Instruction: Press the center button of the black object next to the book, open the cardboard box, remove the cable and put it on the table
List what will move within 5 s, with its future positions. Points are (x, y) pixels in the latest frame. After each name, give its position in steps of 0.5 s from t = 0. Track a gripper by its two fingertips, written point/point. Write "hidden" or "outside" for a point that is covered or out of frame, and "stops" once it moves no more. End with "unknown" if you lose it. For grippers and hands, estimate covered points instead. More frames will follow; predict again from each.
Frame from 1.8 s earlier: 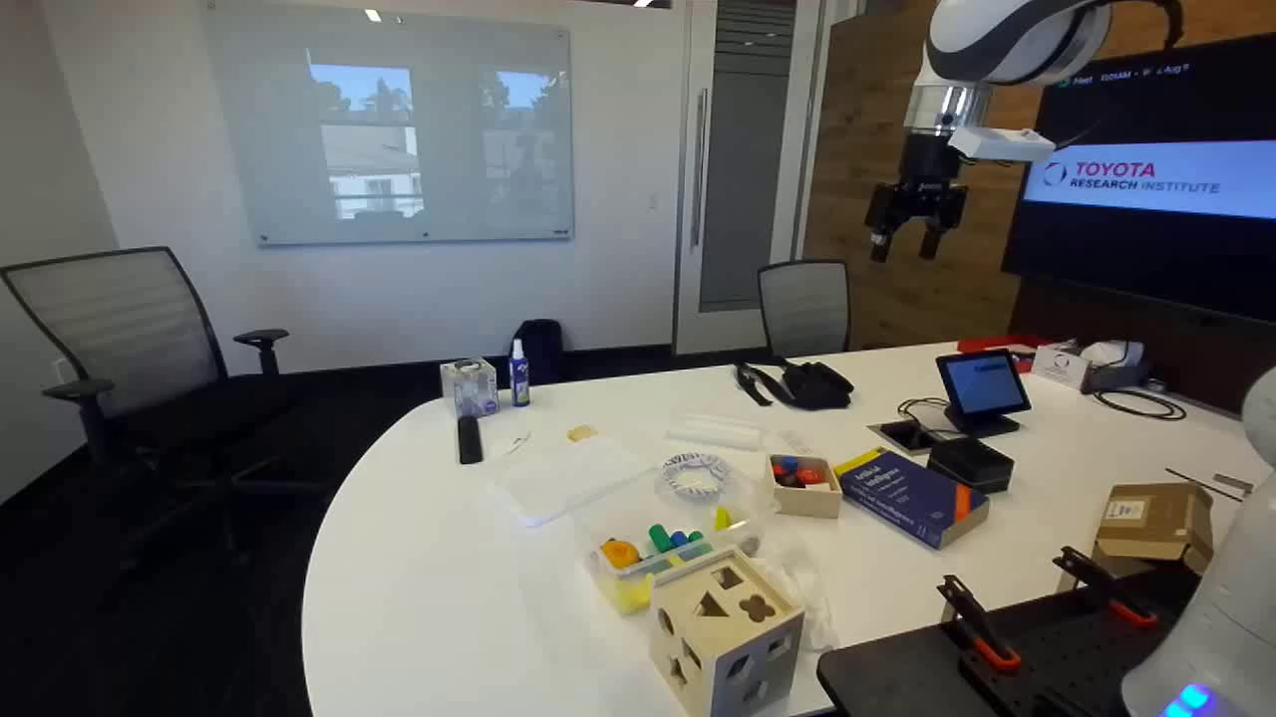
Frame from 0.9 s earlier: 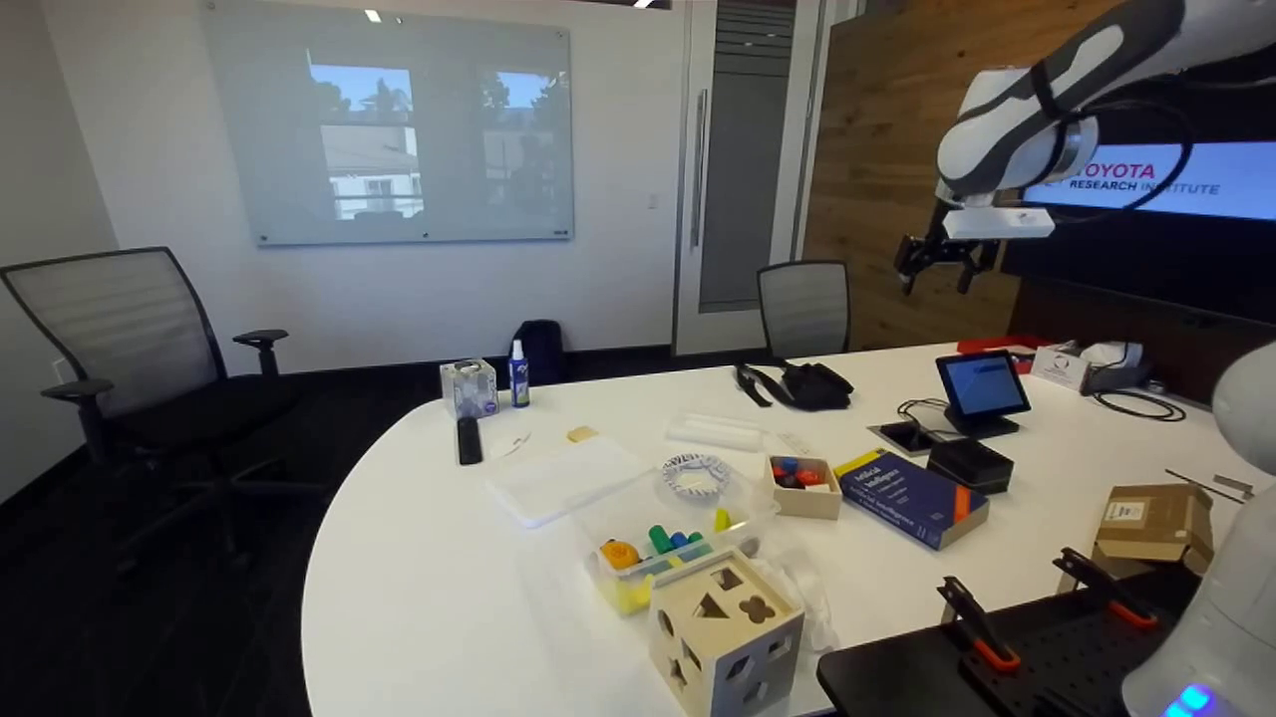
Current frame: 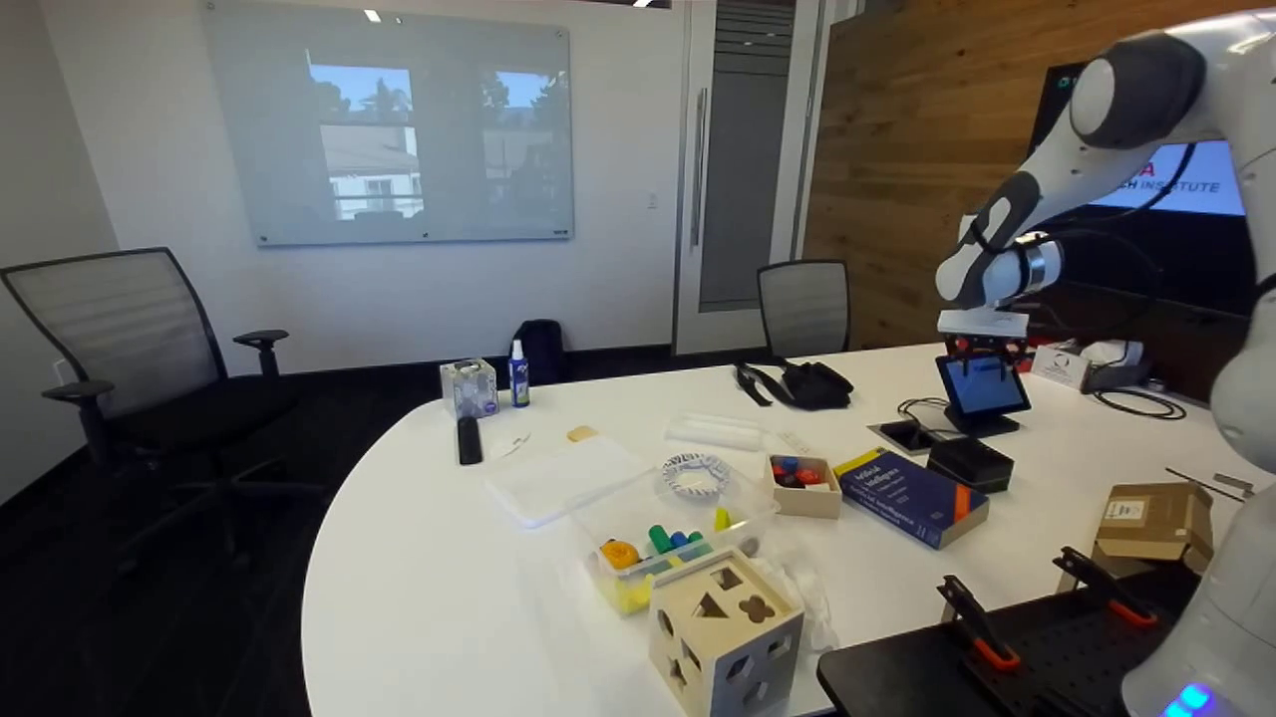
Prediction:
gripper: (1002, 377)/(967, 373) (979, 410)/(973, 409) (982, 434)/(981, 434) (992, 442)/(991, 442) (987, 452)/(987, 452) (986, 452)/(986, 452) (986, 449)/(986, 449) (1010, 386)/(1010, 386) (1118, 391)/(1117, 391) (1225, 420)/(1224, 420) (1219, 420)/(1217, 420)

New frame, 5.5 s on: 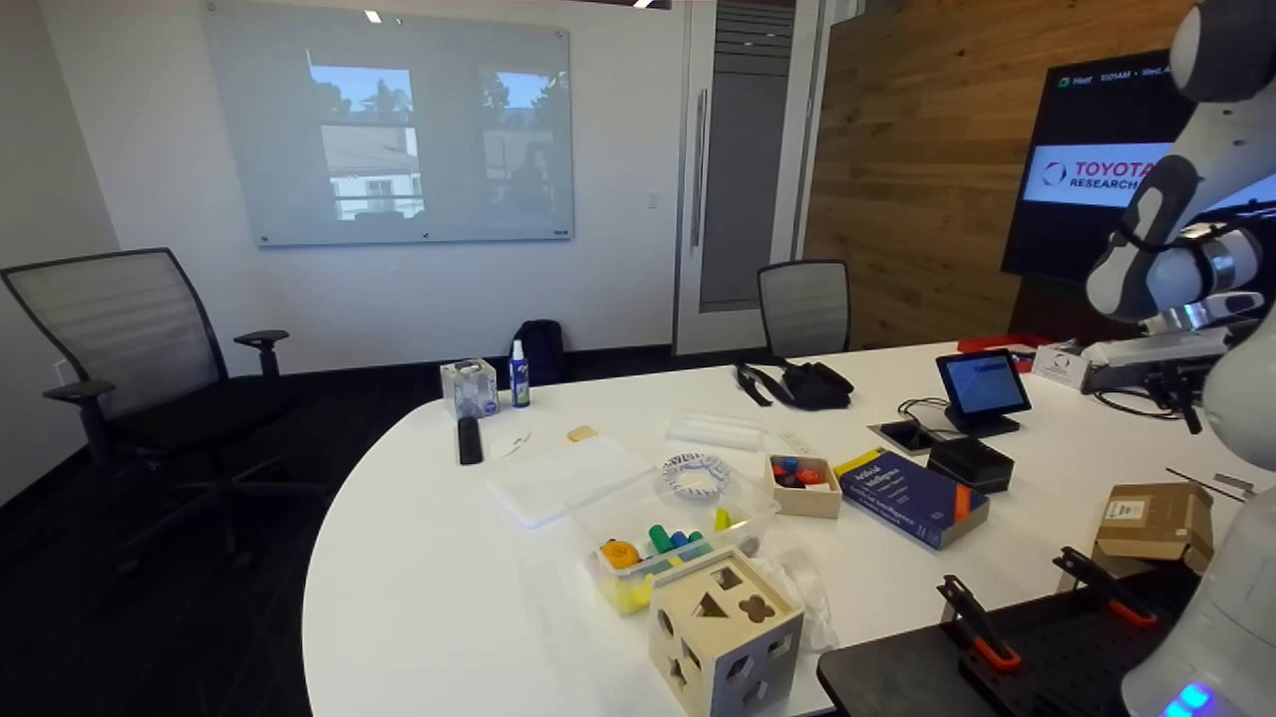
gripper: (1246, 429)/(1196, 430) outside/(1236, 453) outside/(1244, 467) outside/(1222, 466) (1266, 499)/(1211, 459) (1265, 529)/(1214, 483) (1241, 553)/(1190, 507) (1231, 554)/(1183, 507) (1203, 536)/(1164, 489) (1216, 539)/(1174, 492) (1211, 552)/(1167, 505)

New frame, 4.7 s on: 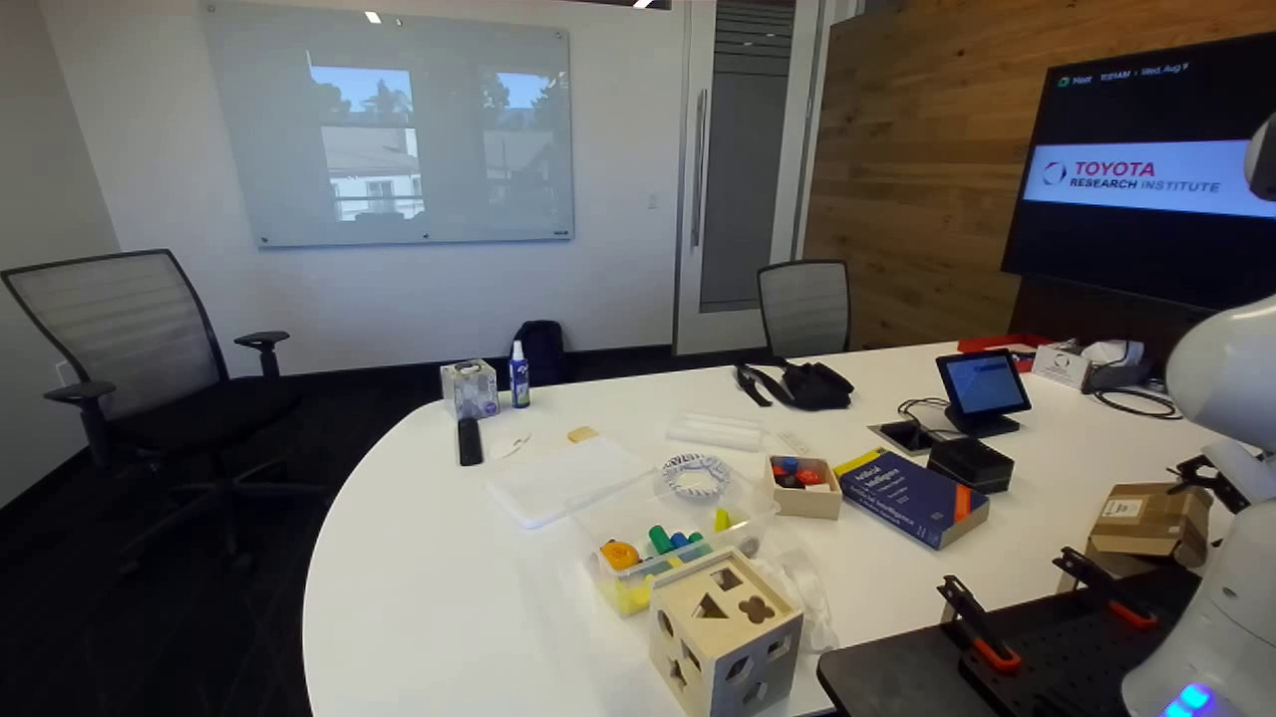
brown cardboard box: (1146, 526) (1145, 526) (1132, 528) (1125, 524) (1118, 520) (1112, 516) (1104, 520) (1111, 515) (1121, 506) stops
gripper: (1219, 543)/(1176, 496) (1198, 557)/(1155, 510) (1176, 547)/(1137, 501) (1154, 525)/(1122, 479) (1099, 489)/(1078, 444) (1057, 497)/(1038, 452) (1042, 511)/(1023, 468) (1049, 501)/(1029, 459) (1140, 487)/(1109, 447) (1206, 520)/(1164, 482) (1213, 538)/(1167, 502)

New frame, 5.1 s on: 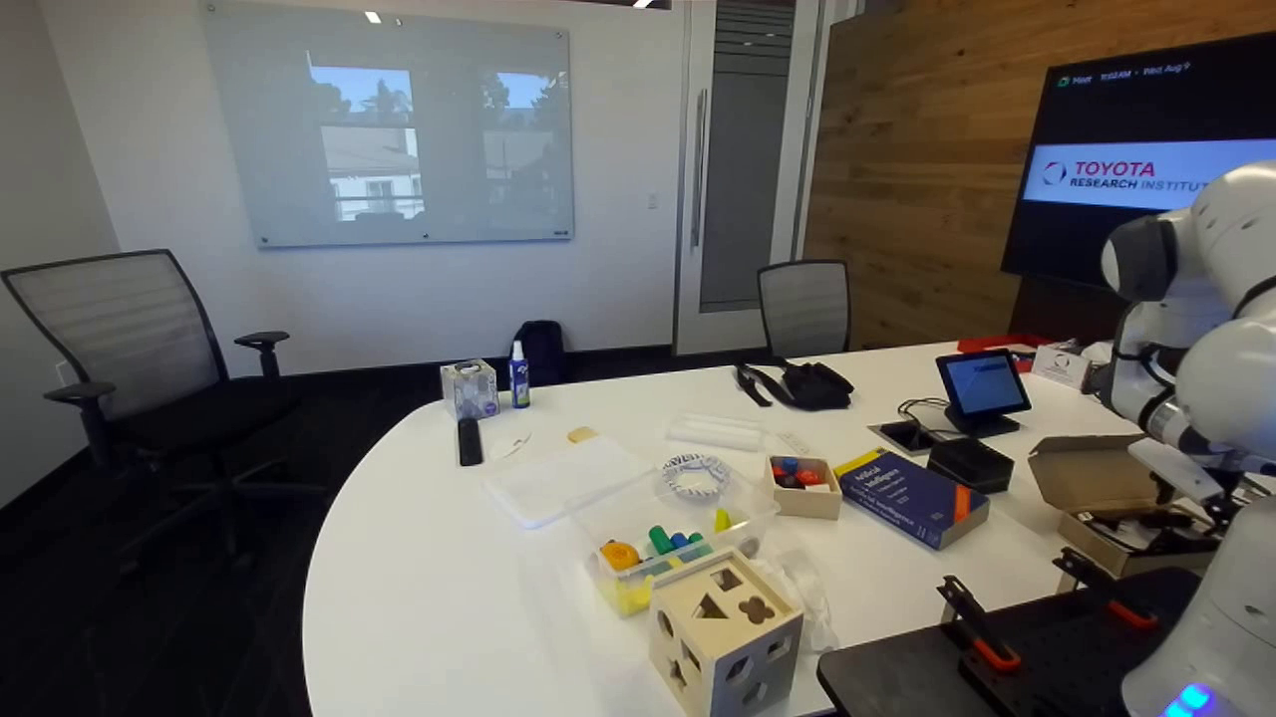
black cable with power adapter: (1148, 530) (1148, 532) (1148, 532) (1149, 532) (1150, 534) (1154, 531) (1162, 518) (1151, 491) (1118, 454) (1075, 416) (1050, 396)
gripper: (1213, 538)/(1167, 503) (1219, 542)/(1171, 512) (1219, 545)/(1169, 521) (1218, 552)/(1183, 537) (1198, 546)/(1194, 544) (1193, 524)/(1191, 524) (1189, 470)/(1187, 469) (1191, 409)/(1189, 408) (1185, 329)/(1184, 327) (1122, 261)/(1121, 259) (1123, 234)/(1122, 233)

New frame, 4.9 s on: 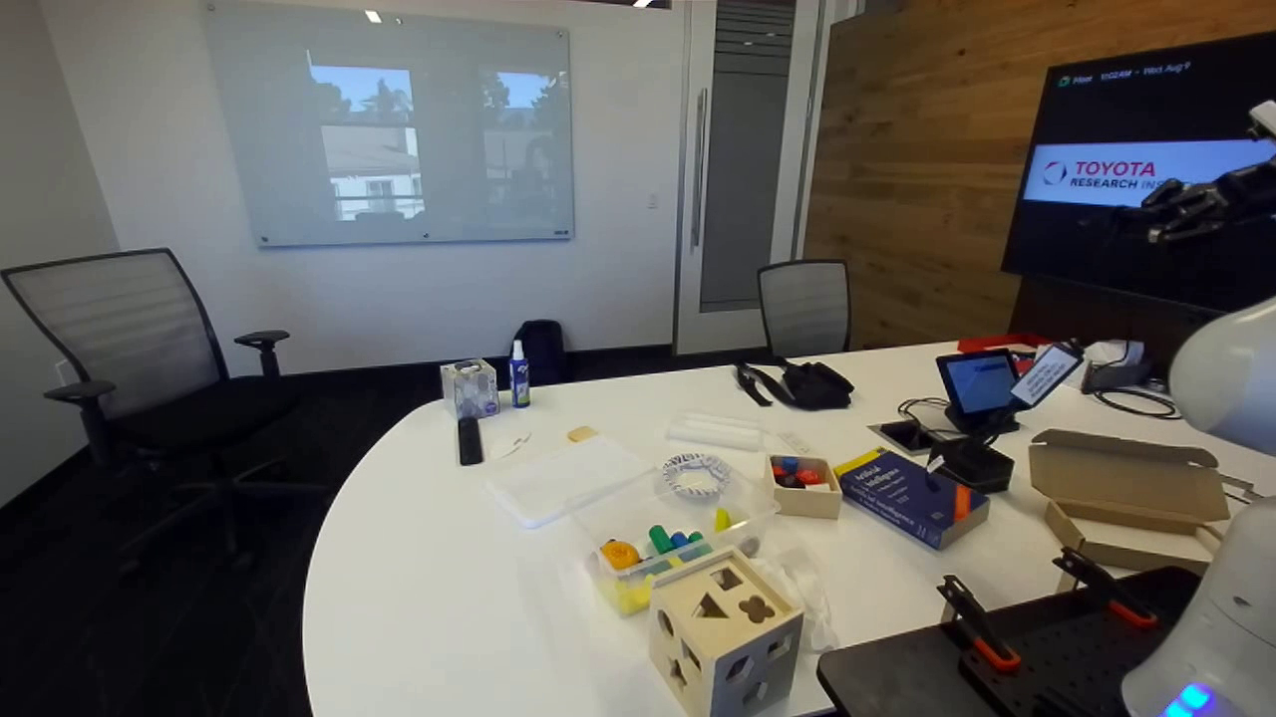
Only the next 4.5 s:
black cable with power adapter: (1029, 384) (1110, 428) (1034, 469) (1017, 503) (1018, 518) (1021, 528) (1023, 538) stops
gripper: (1113, 234)/(1112, 232) (1134, 258)/(1133, 257) (1094, 332)/(1093, 330) (1071, 388)/(1071, 386) (1085, 467)/(1084, 465) (1065, 502)/(1064, 500) (1028, 498)/(1027, 496) (1030, 520)/(1027, 494) (1107, 514)/(1086, 463) (1196, 492)/(1146, 442)

